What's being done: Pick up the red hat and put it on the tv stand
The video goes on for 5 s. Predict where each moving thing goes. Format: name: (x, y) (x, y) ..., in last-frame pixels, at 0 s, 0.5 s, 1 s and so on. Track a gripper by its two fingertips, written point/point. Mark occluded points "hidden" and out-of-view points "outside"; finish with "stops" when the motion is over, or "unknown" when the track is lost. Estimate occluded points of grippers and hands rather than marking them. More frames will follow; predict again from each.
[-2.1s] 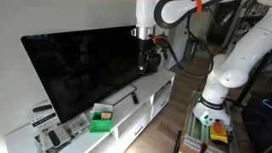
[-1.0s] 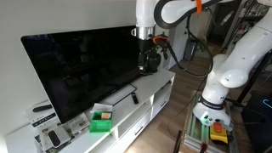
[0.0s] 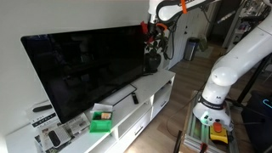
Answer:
gripper: (153, 40)/(146, 45) (153, 41)/(146, 45) (153, 36)/(145, 39) (156, 32)/(147, 34) (157, 30)/(149, 32) (155, 29)/(147, 31) (158, 27)/(151, 30) (159, 27)/(151, 29) (158, 26)/(151, 29) (157, 28)/(151, 31) (156, 27)/(150, 31)

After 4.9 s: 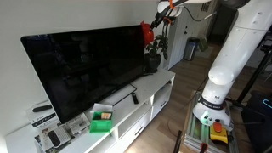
red hat: (147, 34) (147, 34) (147, 34) (148, 33) (151, 29) (157, 33) (163, 41) (165, 51) (164, 61) (162, 70) (161, 76)
gripper: (156, 27)/(151, 31) (153, 28)/(149, 31) (151, 30)/(149, 31) (150, 30)/(150, 30) (154, 25)/(153, 26) (159, 25)/(159, 25) (166, 32)/(166, 33) (166, 48)/(166, 48) (166, 50)/(166, 50) (165, 62)/(165, 62) (159, 72)/(159, 73)

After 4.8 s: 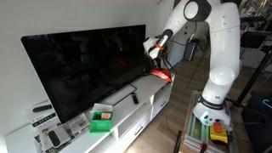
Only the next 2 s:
red hat: (162, 75) (159, 78) (157, 82) stops
gripper: (161, 69)/(161, 70) (157, 74)/(157, 74) (155, 73)/(153, 75) (154, 71)/(150, 75) (156, 67)/(150, 71)

